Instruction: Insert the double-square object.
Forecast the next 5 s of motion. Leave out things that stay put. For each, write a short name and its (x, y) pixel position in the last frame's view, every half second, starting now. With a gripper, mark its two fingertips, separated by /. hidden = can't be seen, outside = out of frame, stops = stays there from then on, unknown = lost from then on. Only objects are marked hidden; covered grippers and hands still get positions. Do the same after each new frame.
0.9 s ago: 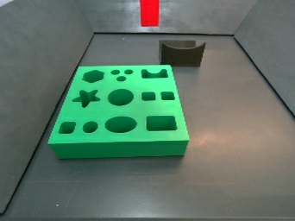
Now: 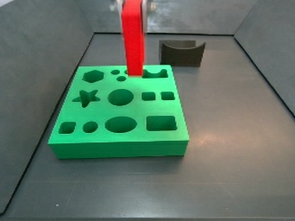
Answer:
red double-square peg: (134, 35) (139, 60) (154, 65) (157, 70) (155, 72) (153, 72) (157, 73) (160, 74) (159, 76) (158, 86) (161, 95)
gripper: (146, 30)/(122, 30) (150, 56)/(129, 55) (164, 61)/(146, 58) (166, 68)/(150, 62) (161, 71)/(151, 62) (156, 72)/(152, 62) (154, 72)/(153, 62) (162, 75)/(160, 64) (159, 77)/(158, 66) (162, 88)/(160, 77) (163, 96)/(162, 84)

